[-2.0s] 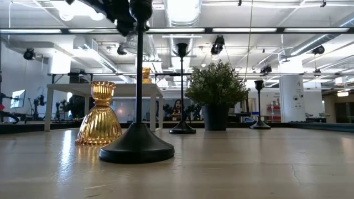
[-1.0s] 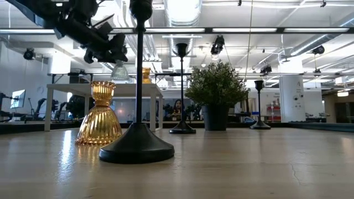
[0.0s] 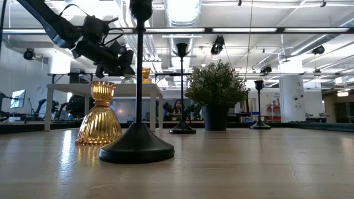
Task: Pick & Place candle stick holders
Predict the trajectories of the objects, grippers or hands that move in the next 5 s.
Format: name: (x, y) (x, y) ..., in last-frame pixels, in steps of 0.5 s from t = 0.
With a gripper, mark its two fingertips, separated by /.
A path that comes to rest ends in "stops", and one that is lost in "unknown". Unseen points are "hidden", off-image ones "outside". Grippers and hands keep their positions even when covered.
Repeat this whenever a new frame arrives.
robot's left gripper: (128, 75)/(133, 73) (130, 76)/(135, 75) (129, 78)/(134, 76) (126, 83)/(134, 80) (125, 82)/(135, 79) (123, 77)/(134, 74) (121, 63)/(131, 58) (115, 25)/(111, 8) (105, 10)/outside (96, 35)/(69, 14) (89, 69)/(60, 51)

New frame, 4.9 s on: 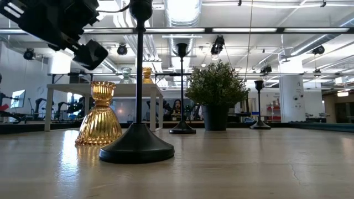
amber ribbed glass candle holder: (100, 113) (100, 113) (100, 113) (100, 113) (99, 113) (102, 106) (107, 91) (109, 73) (111, 60) (109, 66) (108, 72)
robot's left gripper: (91, 61)/(63, 42) (91, 91)/(58, 76) (106, 110)/(75, 100) (121, 103)/(89, 94) (123, 106)/(93, 98) (118, 105)/(103, 102) (136, 65)/(127, 59) (122, 55)/(124, 52) (110, 53)/(115, 50) (98, 65)/(104, 64) (102, 75)/(108, 75)

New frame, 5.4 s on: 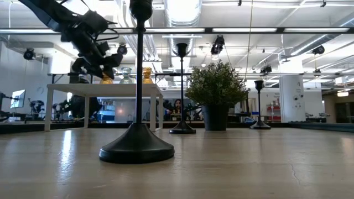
robot's left gripper: (106, 78)/(112, 78) (110, 81)/(116, 80) (110, 80)/(116, 79) (111, 80)/(117, 80) (111, 80)/(118, 80) (110, 81)/(118, 80) (111, 75)/(119, 74) (112, 63)/(121, 62) outside outside outside

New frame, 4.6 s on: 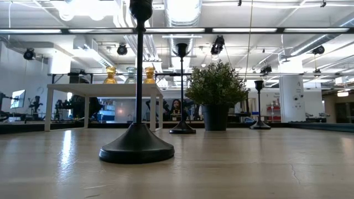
clear ribbed glass candle holder: hidden hidden hidden hidden hidden hidden hidden hidden (295, 45) (266, 39) (221, 29)
robot's right gripper: outside outside outside outside outside outside outside outside outside (259, 34)/(259, 35) (229, 18)/(229, 19)

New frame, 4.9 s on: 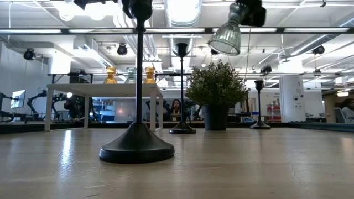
clear ribbed glass candle holder: (228, 30) (196, 23) (184, 21) (183, 20) (179, 18) (177, 17) (178, 18) (179, 19) (176, 16) hidden (106, 36)
robot's left gripper: outside outside (176, 9)/outside (188, 16)/(181, 2) (194, 15)/outside (194, 16)/(186, 0) (193, 13)/(188, 4) (193, 13)/(188, 4) (177, 7)/(175, 1) (133, 9)/(134, 4) (105, 34)/(109, 32)
robot's right gripper: (237, 20)/(237, 21) (203, 12)/(204, 13) (195, 11)/(195, 12) (196, 8)/(196, 9) (195, 5)/(195, 6) (190, 3)/(190, 4) (190, 4)/(190, 4) outside/(192, 7) outside outside/(250, 11) (265, 46)/(273, 57)

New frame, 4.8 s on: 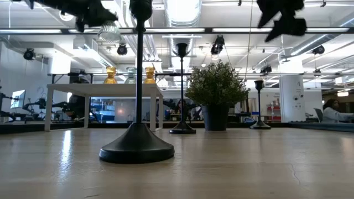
clear ribbed glass candle holder: (110, 30) (100, 45) (91, 59) (86, 67) (89, 67) (91, 69) (92, 72) (94, 71) (93, 72) (90, 76) (90, 76)
robot's left gripper: (114, 21)/(117, 18) (99, 48)/(104, 46) (94, 56)/(97, 54) (91, 61)/(93, 58) (93, 58)/(96, 56) (96, 66)/(99, 64) (97, 70)/(101, 68) (97, 65)/(101, 63) (95, 66)/(100, 65) (91, 70)/(97, 70) (91, 75)/(97, 75)
robot's right gripper: (258, 30)/(265, 42) (269, 56)/(277, 68) (271, 61)/(279, 71) stops

